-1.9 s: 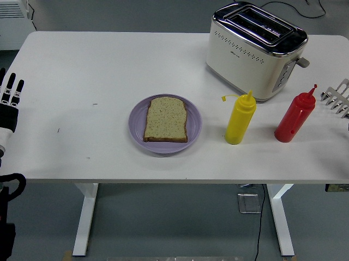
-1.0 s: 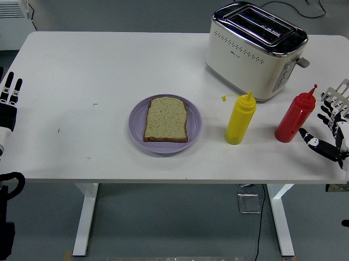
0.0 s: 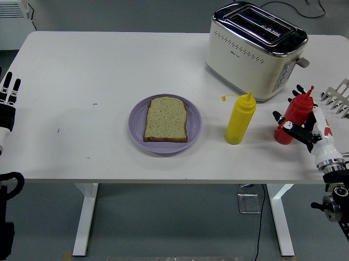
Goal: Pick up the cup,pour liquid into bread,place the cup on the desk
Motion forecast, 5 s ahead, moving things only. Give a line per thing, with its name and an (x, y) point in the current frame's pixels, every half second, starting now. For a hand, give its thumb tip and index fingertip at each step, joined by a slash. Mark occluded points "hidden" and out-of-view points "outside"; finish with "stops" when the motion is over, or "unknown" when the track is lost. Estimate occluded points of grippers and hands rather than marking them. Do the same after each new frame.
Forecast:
red squeeze bottle: (294, 117) (298, 116) (304, 114) (314, 106) (328, 70) (317, 29) (264, 10) (250, 13) (250, 19) (249, 21) (257, 2)
right robot hand: (275, 113)/(299, 86) (282, 110)/(296, 91) (290, 110)/(296, 98) (298, 106)/(304, 92) (310, 72)/(314, 59) (300, 40)/(305, 25) (260, 31)/(258, 11) (245, 32)/(241, 9) (243, 36)/(236, 9) (243, 38)/(235, 8) (251, 21)/(244, 0)

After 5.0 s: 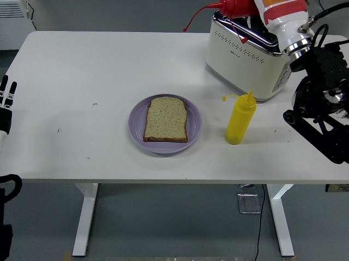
red squeeze bottle: (257, 2) hidden (326, 20) (340, 48) (329, 77) (314, 92) (301, 104) (294, 110) (291, 111) stops
right robot hand: (251, 21)/(244, 0) (289, 2)/(301, 0) (310, 16)/(313, 0) (335, 44)/(339, 27) (316, 79)/(320, 63) (299, 94)/(302, 80) (285, 106)/(287, 93) (279, 111)/(281, 99) (276, 112)/(278, 100) (275, 113)/(277, 101) (276, 115)/(278, 102)

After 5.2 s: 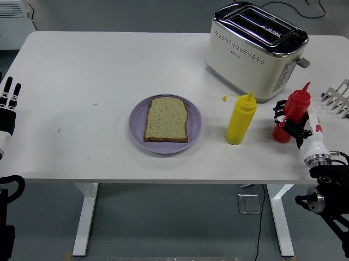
right robot hand: (277, 116)/(279, 103) (279, 119)/(280, 107) (277, 115)/(290, 93) (275, 113)/(293, 92) (276, 114)/(295, 91) (277, 118)/(298, 92) (291, 128)/(315, 100) (323, 135)/(343, 112) outside outside outside

